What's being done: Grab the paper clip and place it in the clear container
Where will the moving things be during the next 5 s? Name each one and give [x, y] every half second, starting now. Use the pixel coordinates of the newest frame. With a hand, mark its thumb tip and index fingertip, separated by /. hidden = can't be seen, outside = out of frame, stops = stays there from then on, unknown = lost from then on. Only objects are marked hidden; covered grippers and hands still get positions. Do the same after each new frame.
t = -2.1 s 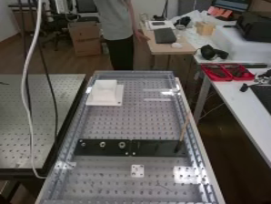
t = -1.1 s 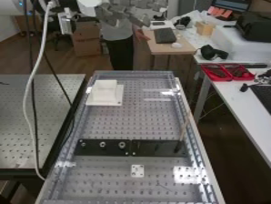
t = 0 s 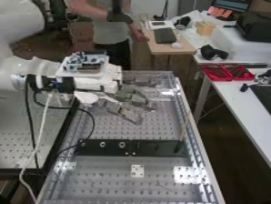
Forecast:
five-fingered robot hand: [131, 91]/[159, 81] [130, 116]/[159, 105] [133, 129]/[161, 120] [135, 141]/[164, 133] [136, 147]/[167, 141] [137, 151]/[169, 145] [137, 153]/[171, 146] [138, 155]/[171, 148] [138, 157]/[172, 151] stops
human hand in black glove on the left: [128, 22]/[133, 20] [128, 29]/[133, 29] [130, 34]/[135, 33] [131, 37]/[137, 36] [132, 39]/[138, 39] [133, 40]/[139, 40] [134, 41]/[139, 41] [134, 42]/[140, 42] stops

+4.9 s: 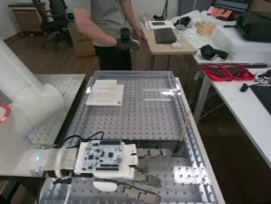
five-fingered robot hand: [138, 158]/[171, 153] [138, 158]/[171, 153] [139, 158]/[172, 152] [139, 158]/[173, 152] [139, 158]/[173, 152] [140, 155]/[172, 146] [140, 132]/[169, 116] [139, 89]/[164, 64] [138, 47]/[159, 11] [144, 41]/[162, 9] [151, 45]/[169, 20]
human hand in black glove on the left: [134, 44]/[140, 45] [134, 44]/[140, 45] [135, 44]/[140, 45] [135, 44]/[140, 45] [135, 45]/[140, 45] [135, 41]/[140, 41] [135, 37]/[141, 35] outside outside outside [141, 12]/[146, 8]

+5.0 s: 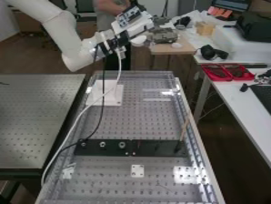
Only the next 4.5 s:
five-fingered robot hand: [151, 45]/[169, 20] [155, 67]/[177, 47] [157, 84]/[178, 70] [155, 71]/[177, 54] [154, 58]/[176, 38] [151, 46]/[174, 25] [144, 38]/[169, 23] [137, 35]/[165, 23] [135, 34]/[163, 23] [135, 32]/[164, 23]
human hand in black glove on the left: [141, 12]/[146, 8] [142, 21]/[148, 19] [141, 26]/[147, 25] outside outside outside outside outside outside outside

